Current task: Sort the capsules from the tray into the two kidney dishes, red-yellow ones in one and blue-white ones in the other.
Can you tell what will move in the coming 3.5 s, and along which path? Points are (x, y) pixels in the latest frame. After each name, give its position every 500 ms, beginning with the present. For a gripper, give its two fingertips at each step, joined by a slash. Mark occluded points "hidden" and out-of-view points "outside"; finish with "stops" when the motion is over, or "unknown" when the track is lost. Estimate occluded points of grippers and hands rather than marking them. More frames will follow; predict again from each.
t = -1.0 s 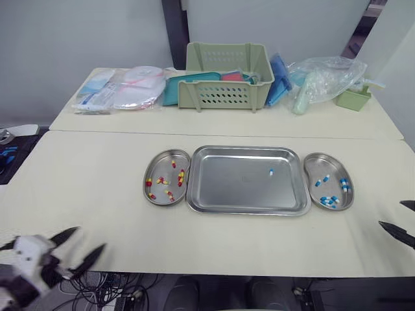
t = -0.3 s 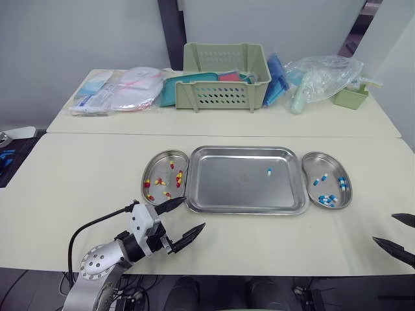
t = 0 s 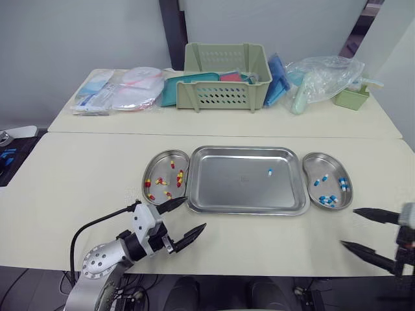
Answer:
blue-white capsule: (270, 172) (271, 172) hidden hidden hidden (318, 177) (323, 183) (327, 189)
left gripper: (188, 198)/(207, 223) (193, 195)/(211, 220) (195, 193)/(213, 218) (197, 196)/(215, 223) (200, 200)/(216, 228) (202, 202)/(217, 232) (203, 199)/(218, 230) (204, 197)/(218, 229)
right gripper: (340, 241)/(353, 211) (268, 189)/(286, 177) (263, 171)/(274, 168) (281, 173)/(290, 171) (299, 176)/(306, 173) (315, 178)/(322, 175) (322, 179)/(335, 176) (327, 181)/(346, 177)

